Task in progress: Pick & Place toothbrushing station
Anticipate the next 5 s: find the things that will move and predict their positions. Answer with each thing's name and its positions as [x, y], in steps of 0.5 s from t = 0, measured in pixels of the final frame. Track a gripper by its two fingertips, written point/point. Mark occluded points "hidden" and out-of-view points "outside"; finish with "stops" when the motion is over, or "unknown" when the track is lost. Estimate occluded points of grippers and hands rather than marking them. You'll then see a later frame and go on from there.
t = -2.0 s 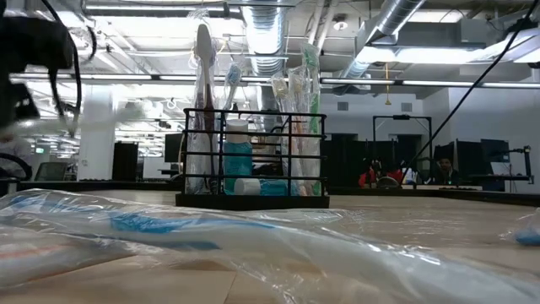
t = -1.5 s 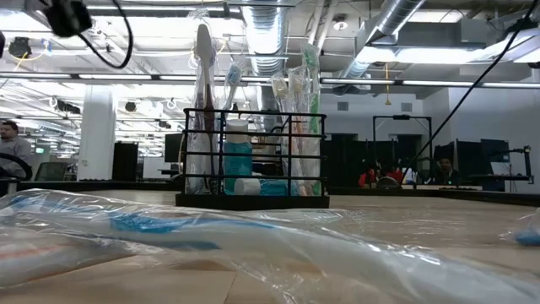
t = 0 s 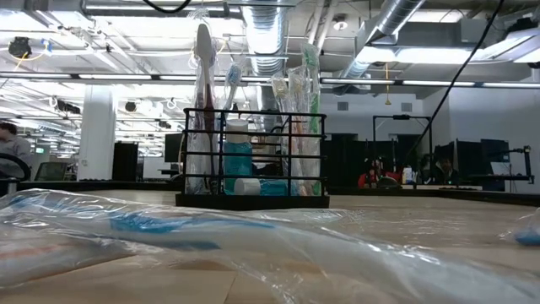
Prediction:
wrapped green toothbrush: hidden hidden hidden hidden [286, 19] [313, 42] [310, 61] [308, 87] [306, 110] [303, 118] [302, 119]
robot's right gripper: outside outside outside outside outside [312, 0]/[312, 0] [308, 18]/[308, 18] [306, 53]/[306, 53] [304, 92]/[304, 93] [294, 91]/[318, 101] outside/[309, 26]

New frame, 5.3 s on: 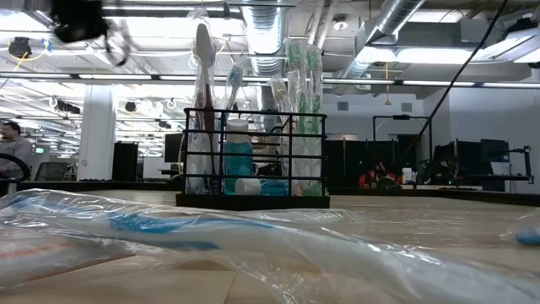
wrapped blue and white toothbrush: [249, 240] [249, 240] [249, 240] [249, 240] [249, 240] [247, 222] [245, 193] [240, 169] hidden hidden hidden
robot's left gripper: [115, 34]/outside [5, 35]/outside outside [31, 164]/outside [115, 144]/[29, 129] [105, 189]/[8, 185] [32, 213]/[19, 212] [8, 186]/[8, 186] outside outside outside

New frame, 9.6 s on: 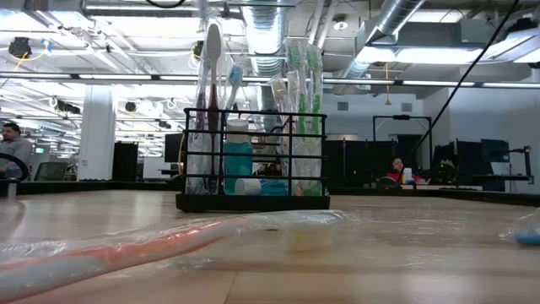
wrapped blue and white toothbrush: [203, 15] [205, 32] [206, 50] [207, 68] [203, 90] [198, 112] [197, 121] stops
robot's left gripper: outside [202, 5]/[202, 4] [205, 18]/[205, 17] [227, 46]/[227, 46] [224, 79]/[224, 79] [211, 93]/[211, 91] [203, 94]/[207, 74] [137, 92]/[139, 61] outside outside outside

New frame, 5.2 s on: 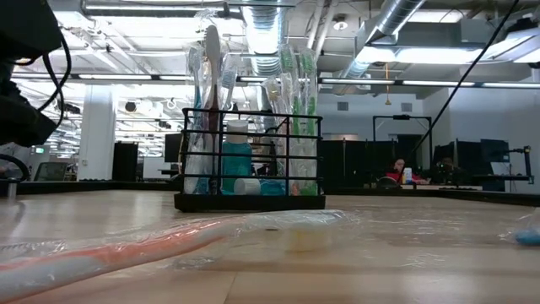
wrapped light green toothbrush: hidden hidden [17, 157] [67, 93] [131, 13] hidden hidden hidden hidden hidden hidden
robot's left gripper: outside outside outside [91, 91]/[92, 91] outside outside outside outside outside outside outside

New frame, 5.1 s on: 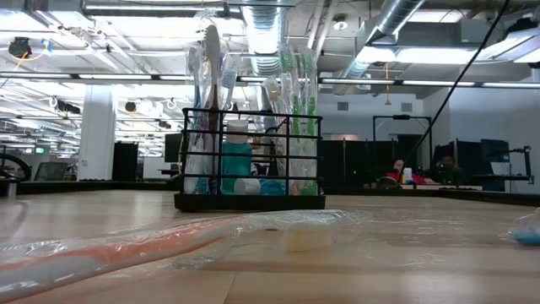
wrapped light green toothbrush: hidden hidden hidden hidden hidden [315, 8] [319, 35] [304, 49] [300, 63] [299, 96] [298, 123]
robot's right gripper: outside outside outside outside outside outside [310, 6]/[310, 7] [305, 16]/[306, 17] [291, 15]/[292, 16] [291, 73]/[292, 74] [290, 109]/[294, 111]

